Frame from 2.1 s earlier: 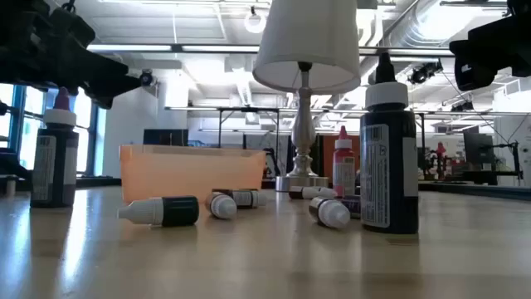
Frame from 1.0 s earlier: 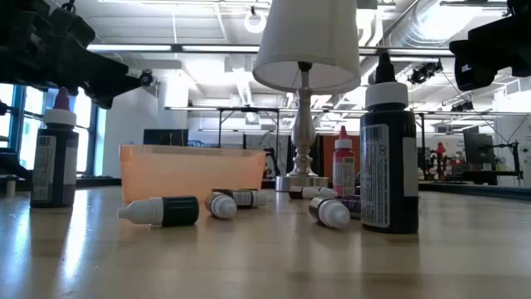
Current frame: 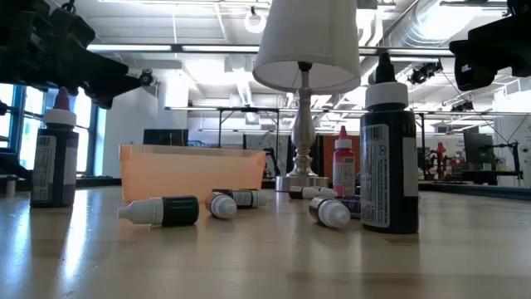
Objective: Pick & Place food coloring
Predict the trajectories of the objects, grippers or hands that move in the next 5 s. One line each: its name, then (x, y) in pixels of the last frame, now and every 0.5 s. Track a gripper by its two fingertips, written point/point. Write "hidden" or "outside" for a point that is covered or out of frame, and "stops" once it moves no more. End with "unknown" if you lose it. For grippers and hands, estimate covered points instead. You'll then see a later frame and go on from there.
robot's right gripper: (467, 36)/(453, 43) (467, 36)/(453, 43) (468, 35)/(453, 43) (467, 35)/(453, 43) (468, 35)/(453, 43) (467, 35)/(453, 43) (467, 35)/(453, 43) (468, 35)/(453, 43) (467, 8)/(454, 15) outside outside

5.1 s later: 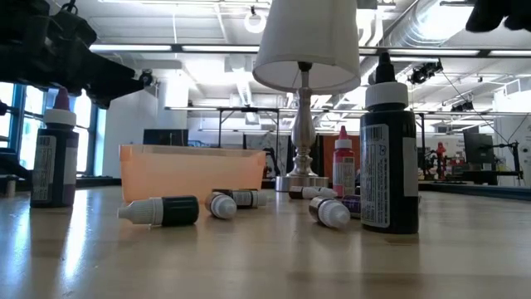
large pink food coloring bottle: (344, 165) (344, 165) (344, 165) (346, 166) (348, 166) (344, 161) (318, 139) (267, 125) (226, 119) (225, 143) (226, 159)
orange plastic bin: (192, 174) (192, 174) (192, 174) (192, 174) (192, 174) (192, 174) (190, 174) (179, 173) (171, 173) (180, 173) (187, 174)
robot's left gripper: (143, 85)/(134, 74) (146, 80)/(142, 69) (147, 68)/(145, 56) stops
robot's right gripper: outside (406, 30)/(404, 33) (360, 92)/(361, 96) (323, 127)/(323, 128) (327, 143)/(328, 144) (328, 142)/(328, 143) (298, 93)/(298, 93) (230, 93)/(231, 93) (209, 81)/(210, 81) (209, 115)/(210, 115) (214, 130)/(216, 130)

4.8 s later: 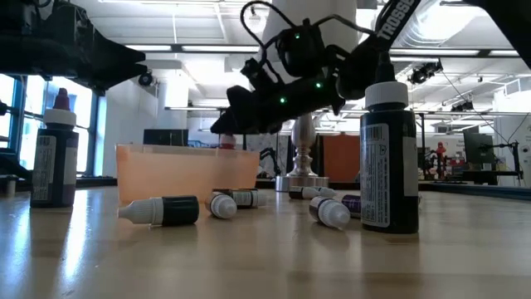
large purple food coloring bottle: (56, 153) (56, 153) (56, 153) (56, 153) (61, 153) (73, 154) (129, 41) (200, 98) (222, 154) (227, 158) (230, 158)
robot's left gripper: (147, 68)/(145, 57) (147, 65)/(143, 51) (119, 86)/(100, 68) (94, 73)/(55, 53) (95, 107)/(59, 97) (91, 102)/(87, 101) (139, 3)/outside (205, 64)/(205, 63) (227, 123)/(228, 122) (233, 126)/(235, 125) (237, 130)/(239, 128)
robot's right gripper: (212, 129)/(214, 129) (208, 104)/(210, 104) (215, 65)/(217, 66) (223, 83)/(226, 83) (224, 84)/(226, 84) (224, 84)/(226, 84) (263, 47)/(264, 48) (308, 81)/(309, 82) stops

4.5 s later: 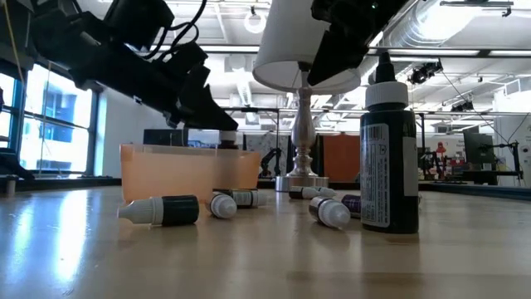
robot's left gripper: (233, 126)/(235, 125) (237, 130)/(239, 128) (241, 127)/(242, 126) (240, 128)/(242, 127) (241, 127)/(243, 126) (239, 127)/(243, 126) (237, 77)/(241, 72) (223, 53)/(227, 47) (221, 48)/(225, 41) stops
robot's right gripper: (309, 83)/(309, 83) (309, 83)/(309, 83) (309, 83)/(309, 83) (309, 83)/(309, 84) (309, 83)/(309, 84) (309, 83)/(309, 83) (315, 58)/(313, 59) (329, 24)/(317, 32) (326, 44)/(311, 55) outside/(326, 7) (367, 64)/(345, 73)

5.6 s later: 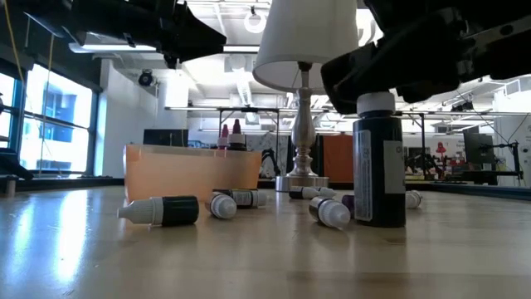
large black food coloring bottle: (378, 154) (278, 80) (251, 99) (251, 137) (244, 160) stops
small red-labeled dropper bottle: (329, 213) (322, 213) (312, 213) stops
robot's right gripper: (348, 86)/(338, 89) (262, 27)/(262, 28) (243, 61)/(243, 62) (240, 97)/(241, 98) (244, 116)/(247, 117) (244, 53)/(247, 56) outside outside (511, 27)/(481, 40) outside/(523, 51) outside/(529, 90)

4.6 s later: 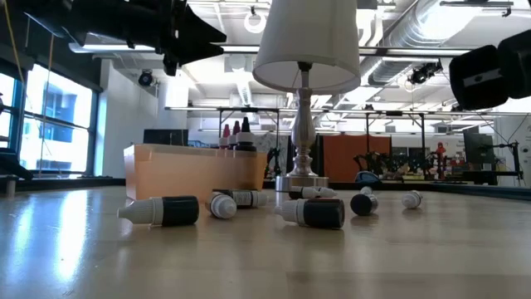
large blue food coloring bottle: hidden hidden (492, 135) (368, 85) (238, 87) (218, 136) (223, 152) (223, 159) stops
robot's left gripper: (222, 50)/(225, 39) (222, 50)/(225, 39) (222, 50)/(225, 39) (222, 50)/(225, 38) (203, 27)/(208, 20) (192, 35)/(197, 29) (193, 36)/(197, 29) (193, 36)/(197, 30) (195, 35)/(198, 27) (186, 23)/(172, 2) (186, 56)/(178, 40)
robot's right gripper: outside outside/(522, 92) (487, 97)/(483, 97) outside (213, 39)/(214, 40) (201, 99)/(202, 99) (204, 113)/(207, 113) (202, 79)/(207, 80) (281, 72)/(280, 73) (362, 156)/(359, 153) (358, 154)/(354, 150)

